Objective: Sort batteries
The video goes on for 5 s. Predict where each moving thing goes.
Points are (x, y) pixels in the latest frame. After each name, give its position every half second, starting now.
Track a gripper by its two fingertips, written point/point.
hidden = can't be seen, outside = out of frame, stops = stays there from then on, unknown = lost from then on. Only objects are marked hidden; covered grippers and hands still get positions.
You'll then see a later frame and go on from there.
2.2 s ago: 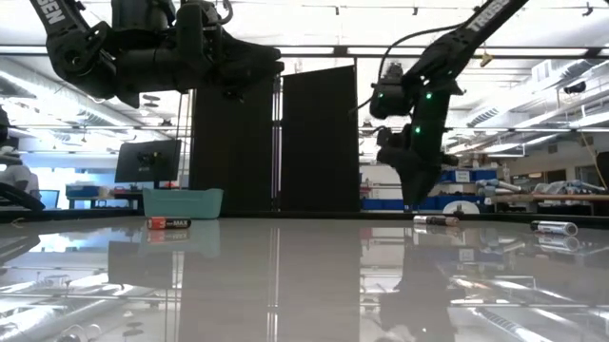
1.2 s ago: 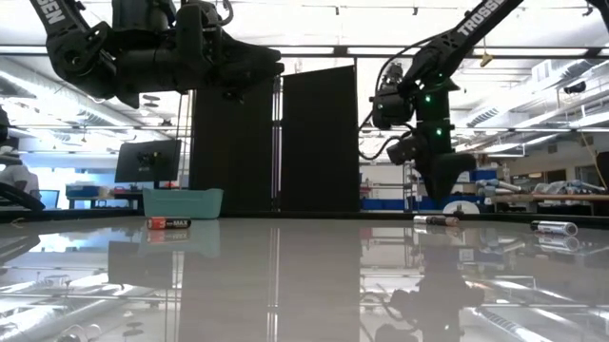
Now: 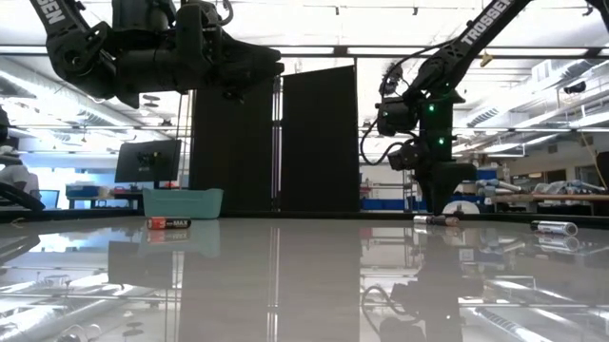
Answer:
red and black battery: (435, 219) (434, 219) (431, 204) (390, 144) (345, 86) (333, 48) (331, 39) (331, 39) (331, 37) (302, 27) (188, 11)
robot's left gripper: (283, 66)/(279, 55) (283, 66)/(279, 55) (283, 65)/(279, 53) (283, 71)/(282, 58) (291, 62)/(291, 48) (321, 40)/(321, 22) (336, 30)/(336, 11) (336, 23)/(336, 18) (336, 22)/(336, 17) (310, 14)/(309, 10) (201, 12)/(199, 4)
robot's right gripper: (437, 215)/(431, 211) (441, 227)/(436, 225) (438, 207)/(436, 206) (393, 147)/(393, 147) (333, 67)/(333, 70) (328, 41)/(328, 44) (328, 39)/(328, 43) (328, 39)/(328, 43) (328, 36)/(329, 49) (345, 54)/(348, 64) (348, 94)/(348, 94)

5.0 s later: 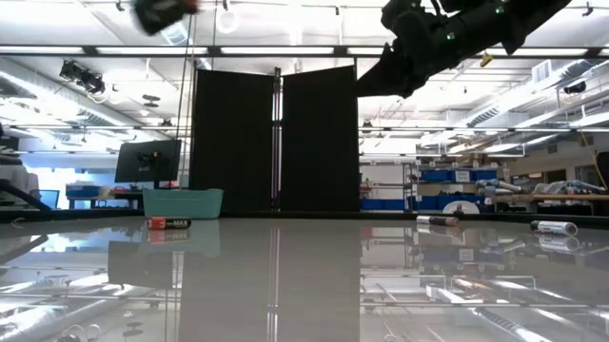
robot's left gripper: (201, 12)/(199, 4) outside outside outside outside outside (78, 70)/(78, 70) (221, 89)/(221, 89) (262, 61)/(262, 61) (274, 67)/(274, 67) (274, 65)/(274, 65)
robot's right gripper: (348, 94)/(348, 94) (352, 104)/(352, 104) (352, 103)/(352, 104) (352, 103)/(352, 104) (352, 102)/(352, 105) (360, 106)/(361, 109) (414, 120)/(417, 123) (454, 148)/(459, 151) (476, 161)/(485, 163) (523, 193)/(536, 197) (578, 233)/(596, 229)

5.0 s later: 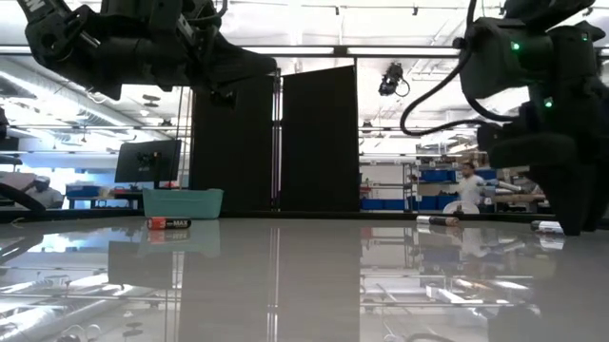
silver and black battery: (554, 228) (558, 228) (559, 228) (508, 206) (408, 112) (331, 12) (327, 2) hidden hidden (272, 48) (213, 133)
robot's left gripper: (274, 65)/(274, 65) (275, 67)/(274, 66) (274, 66)/(274, 66) (276, 53)/(276, 52) (278, 33)/(278, 32) (285, 6)/outside outside outside outside (278, 55)/(277, 53) (219, 137)/(219, 137)
robot's right gripper: (578, 233)/(596, 229) (576, 236)/(590, 232) (571, 236)/(582, 232) (559, 229)/(562, 227) (405, 139)/(408, 140) (330, 15)/(332, 19) (329, 14)/(332, 18) (329, 13)/(331, 16) (330, 19)/(338, 27) (345, 60)/(352, 61) (356, 83)/(356, 83)

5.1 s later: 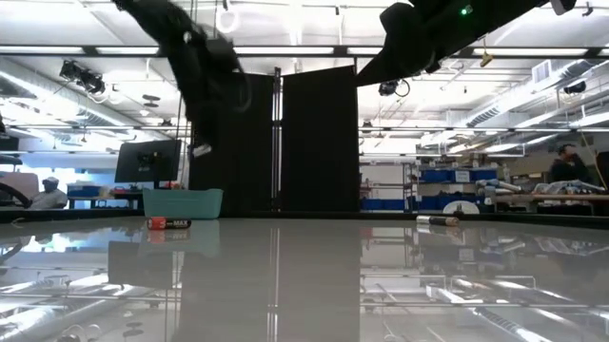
silver and black battery: (202, 150) (189, 190) hidden hidden hidden hidden hidden hidden hidden hidden hidden
copper and black battery: (444, 221) (444, 221) (444, 221) (444, 221) (444, 221) (444, 221) (444, 221) (445, 221) (445, 216) (468, 173) (574, 72)
robot's left gripper: (218, 149)/(218, 149) (198, 198)/(198, 199) (193, 206)/(194, 209) (209, 172)/(211, 174) (244, 114)/(244, 113) (241, 67)/(241, 66) stops
robot's right gripper: (356, 84)/(356, 84) (360, 92)/(360, 92) (362, 96)/(362, 96) (375, 71)/(375, 71) (434, 130)/(435, 131) (443, 195)/(453, 194) (437, 200)/(448, 199) (441, 218)/(451, 218) (448, 225)/(453, 225) (452, 178)/(456, 179) outside

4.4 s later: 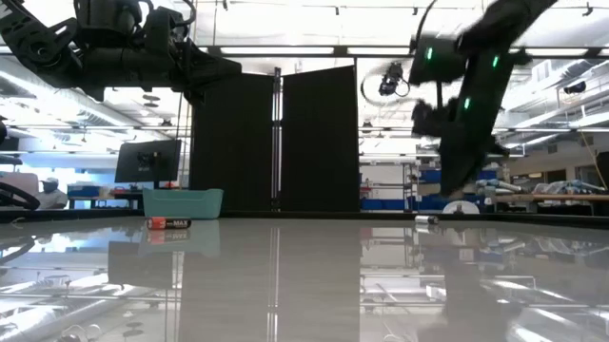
copper and black battery: (446, 193) (553, 92) hidden hidden hidden hidden hidden hidden hidden hidden hidden
robot's left gripper: (241, 68)/(241, 67) (241, 68)/(241, 67) (241, 68)/(241, 67) (241, 67)/(241, 66) (241, 67)/(241, 66) (241, 70)/(241, 69) (242, 84)/(242, 83) (229, 121)/(229, 121) (167, 156)/(167, 154) (164, 198)/(170, 192) (160, 223)/(172, 223)
robot's right gripper: (446, 198)/(450, 198) (584, 126)/(591, 130) outside outside outside outside outside (394, 142)/(394, 142) (384, 158)/(384, 158) (378, 152)/(378, 153) (375, 149)/(375, 150)

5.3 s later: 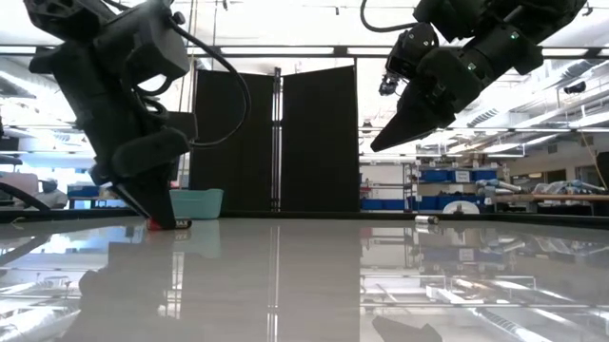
orange and black MAX battery: (169, 223) (146, 175) hidden hidden hidden hidden hidden hidden hidden hidden hidden
robot's left gripper: (158, 232)/(166, 234) (146, 181)/(146, 182) outside outside outside outside outside outside outside outside (171, 98)/(171, 98)
robot's right gripper: (374, 147)/(374, 148) (372, 145)/(372, 146) (370, 144)/(370, 145) (367, 141)/(367, 141) (367, 141)/(367, 141) (367, 141)/(367, 141) (363, 135)/(362, 136) (363, 136)/(363, 136) (362, 135)/(362, 135) (365, 108)/(367, 111) (394, 154)/(394, 154)

